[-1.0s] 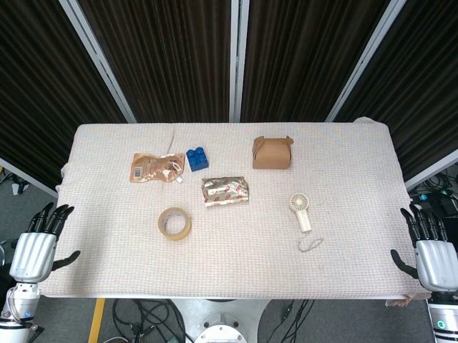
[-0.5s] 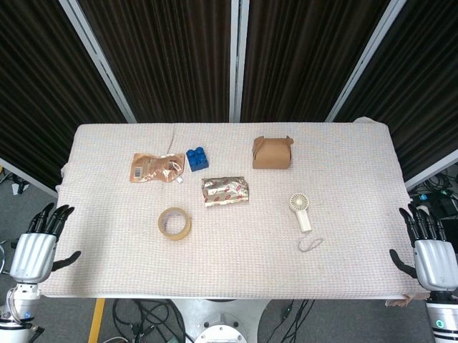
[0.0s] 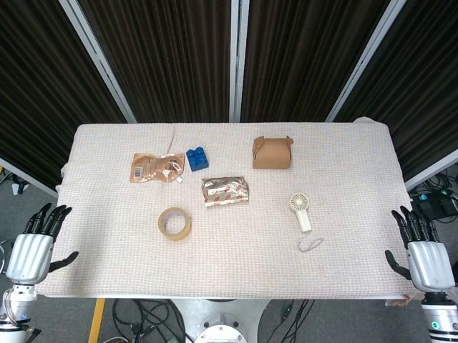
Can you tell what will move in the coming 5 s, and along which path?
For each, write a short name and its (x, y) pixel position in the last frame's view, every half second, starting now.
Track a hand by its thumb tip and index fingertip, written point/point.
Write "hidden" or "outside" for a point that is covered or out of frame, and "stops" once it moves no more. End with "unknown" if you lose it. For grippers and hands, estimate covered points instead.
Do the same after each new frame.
right robot hand: (386, 251)/(392, 211) (384, 248)/(386, 211) (376, 253)/(365, 212) (337, 245)/(321, 212) (322, 242)/(308, 214) (316, 238)/(303, 212) (316, 238)/(303, 211) (317, 239)/(303, 212) (318, 238)/(305, 211) (330, 232)/(317, 200) (365, 238)/(353, 199)

